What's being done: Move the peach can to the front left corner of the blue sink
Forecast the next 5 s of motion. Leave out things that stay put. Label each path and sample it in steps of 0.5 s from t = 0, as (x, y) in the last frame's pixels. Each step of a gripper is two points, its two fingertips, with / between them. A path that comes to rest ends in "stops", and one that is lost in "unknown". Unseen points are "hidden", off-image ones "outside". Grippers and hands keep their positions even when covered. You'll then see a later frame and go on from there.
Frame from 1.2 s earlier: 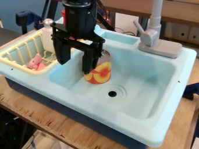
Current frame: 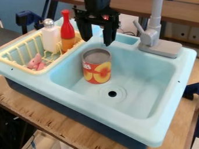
peach can: (97, 66) (97, 66) (96, 67) (93, 70) (90, 73) (77, 82) (75, 85) stops
black robot gripper: (86, 41)/(107, 46) (89, 45)/(108, 48) (91, 50)/(109, 53) (90, 58)/(109, 61) (89, 65)/(110, 69) (75, 74)/(97, 80) (76, 71)/(98, 79) (79, 63)/(100, 70) (73, 55)/(96, 63) (67, 47)/(91, 56) (63, 43)/(89, 51)

